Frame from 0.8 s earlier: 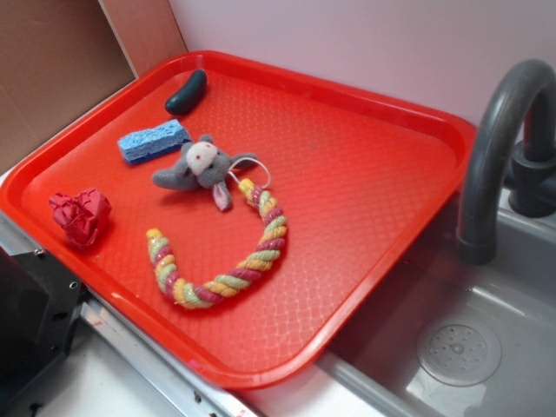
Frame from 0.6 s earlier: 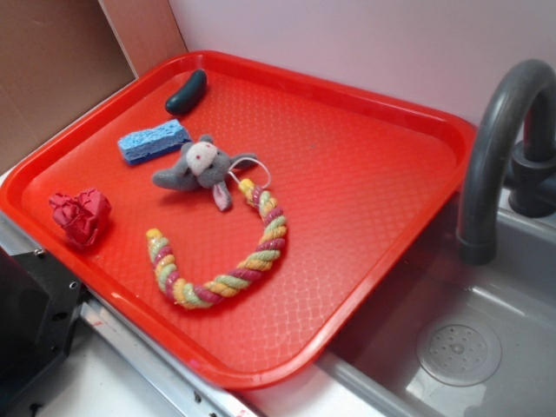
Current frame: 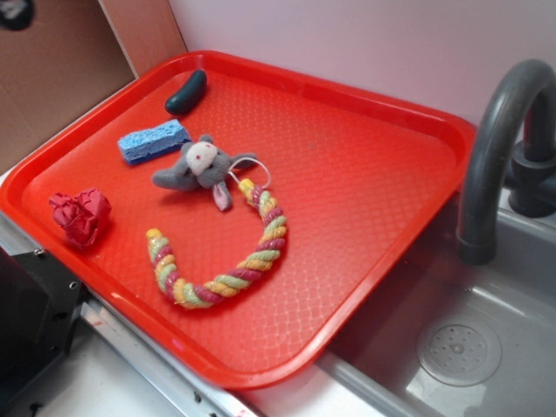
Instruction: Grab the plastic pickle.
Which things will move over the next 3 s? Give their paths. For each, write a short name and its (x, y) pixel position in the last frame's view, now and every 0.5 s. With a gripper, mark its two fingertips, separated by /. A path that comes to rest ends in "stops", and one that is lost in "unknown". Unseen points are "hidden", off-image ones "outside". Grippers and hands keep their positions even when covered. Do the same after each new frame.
green plastic pickle: (187, 93) (187, 93) (187, 93) (187, 93) (180, 94) (178, 89) (155, 79)
robot's right gripper: outside (1, 1)/outside (74, 29)/(130, 17) (134, 64)/(183, 52) (155, 96)/(203, 89) (169, 99)/(217, 104) (166, 101)/(197, 103)

